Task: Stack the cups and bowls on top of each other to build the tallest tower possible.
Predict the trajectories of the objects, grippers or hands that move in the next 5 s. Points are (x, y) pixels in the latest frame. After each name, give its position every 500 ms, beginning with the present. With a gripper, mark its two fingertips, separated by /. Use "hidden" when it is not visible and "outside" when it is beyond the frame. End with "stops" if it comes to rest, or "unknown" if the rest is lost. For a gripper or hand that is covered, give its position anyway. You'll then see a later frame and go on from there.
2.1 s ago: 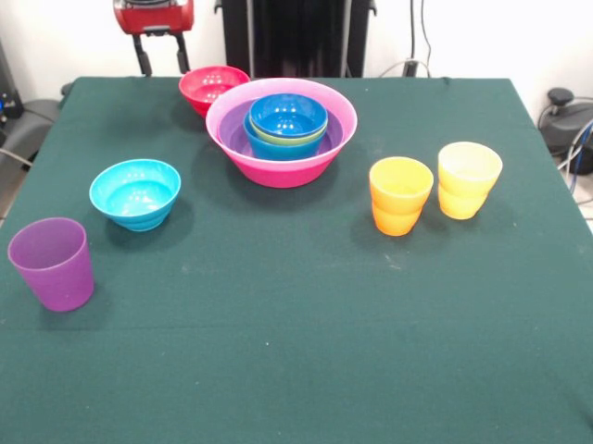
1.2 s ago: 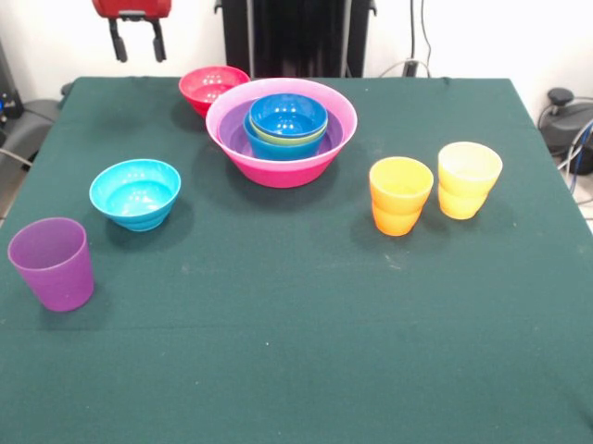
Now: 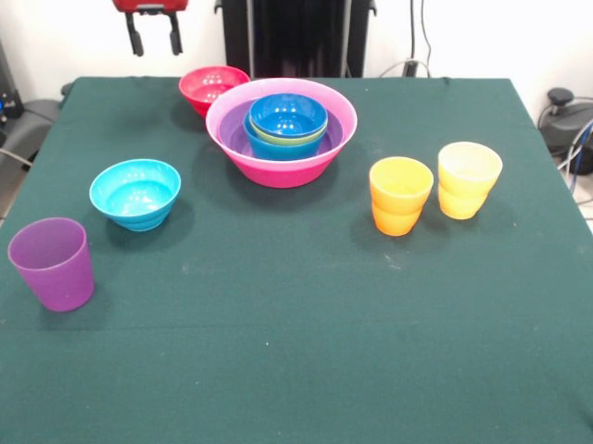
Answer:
red bowl: (214, 91) (214, 91) (214, 91) (214, 91) (214, 91) (213, 91) (207, 92) (199, 92) stops
gripper: (177, 55)/(149, 56) (185, 55)/(158, 56) (207, 60)/(181, 63) (219, 67)/(193, 70) (224, 79)/(199, 83) (226, 87)/(201, 91) (217, 86)/(192, 89) (206, 84)/(181, 86) (187, 76)/(160, 78) (189, 77)/(162, 78) (206, 80)/(180, 83)

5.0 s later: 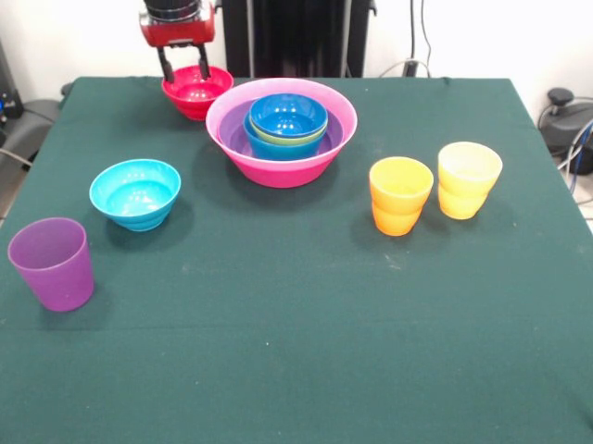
red bowl: (197, 92) (188, 88) (185, 85) (198, 90) stops
gripper: (206, 80)/(180, 83) (201, 88)/(177, 91) (183, 86)/(158, 87) (163, 79)/(137, 79) (156, 77)/(130, 77) (157, 77)/(130, 77) (166, 75)/(140, 76) (172, 67)/(145, 67) (168, 59)/(140, 59) (182, 67)/(156, 68) (206, 76)/(181, 79)

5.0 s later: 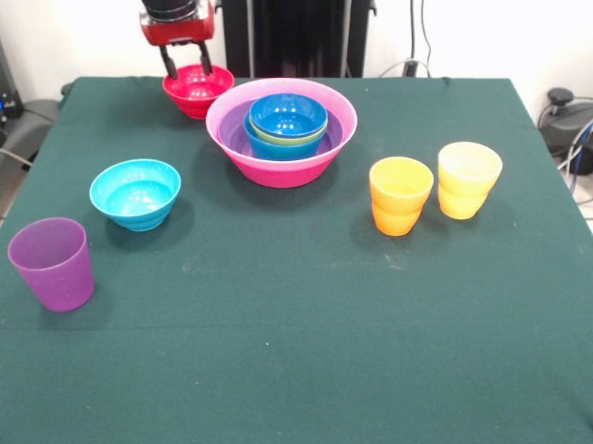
gripper: (210, 76)/(185, 79) (217, 77)/(193, 81) (208, 75)/(183, 78) (167, 60)/(140, 60) (146, 51)/(118, 49) (160, 59)/(133, 59) (177, 73)/(152, 74) (184, 76)/(159, 78) (186, 83)/(161, 85) (190, 92)/(166, 95) (192, 99)/(169, 102)

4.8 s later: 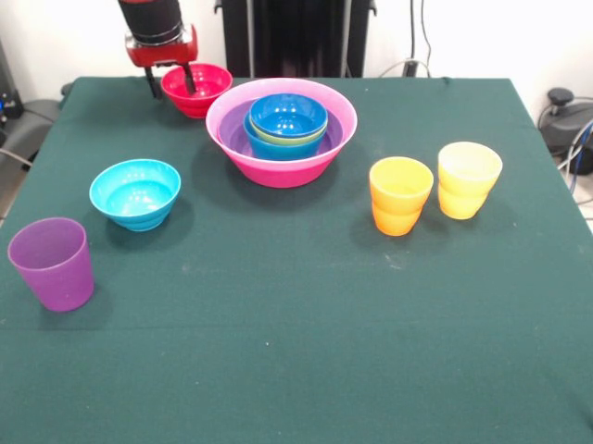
red bowl: (196, 90) (194, 89) (195, 89) (195, 87) (191, 73) (175, 47) (179, 34) (198, 28) (217, 33) (238, 39) (251, 40)
gripper: (192, 95)/(168, 98) (185, 100)/(174, 101) (183, 100)/(177, 101) (184, 100)/(178, 101) (168, 80)/(168, 80) (150, 53)/(150, 53) (154, 41)/(154, 41) (171, 35)/(171, 35) (190, 42)/(190, 42) (214, 49)/(214, 49) (227, 52)/(227, 52)

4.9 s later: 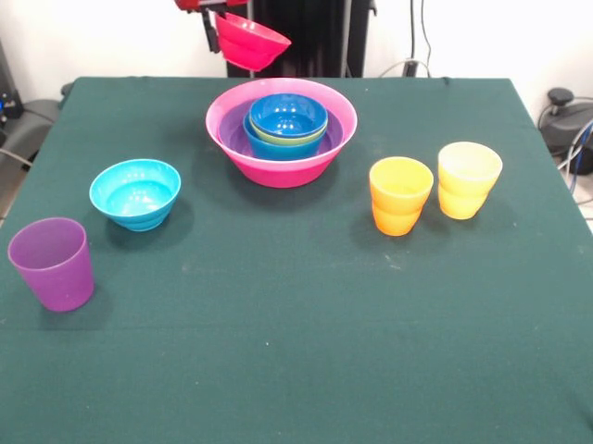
red bowl: (251, 42) (249, 33) (240, 13) (249, 1) (281, 8) (287, 18) (273, 40) (267, 66) (271, 72) (273, 72) (263, 65)
gripper: (225, 52)/(225, 52) (223, 42)/(223, 42) (205, 2)/(205, 2) outside (255, 16)/(255, 16) (260, 26)/(260, 26) (246, 49)/(246, 49) (240, 82)/(240, 82) (246, 84)/(246, 84) (249, 84)/(249, 84) (236, 80)/(236, 80)

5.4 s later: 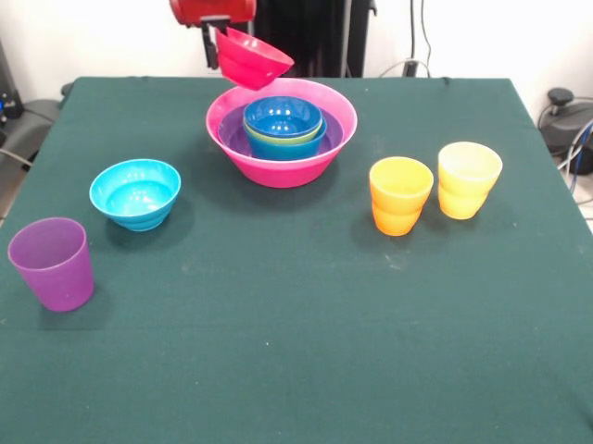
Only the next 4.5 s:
red bowl: (253, 58) (247, 54) (256, 55) (265, 56) (269, 57) (285, 62) (301, 72) (305, 79) (303, 82) (305, 86)
gripper: (222, 66)/(222, 66) (219, 64)/(219, 64) (232, 66)/(232, 66) (237, 66)/(237, 66) (240, 67)/(240, 67) (263, 76)/(263, 76) (276, 86)/(276, 86) (275, 91)/(275, 91) (273, 92)/(273, 92) (277, 99)/(277, 99)

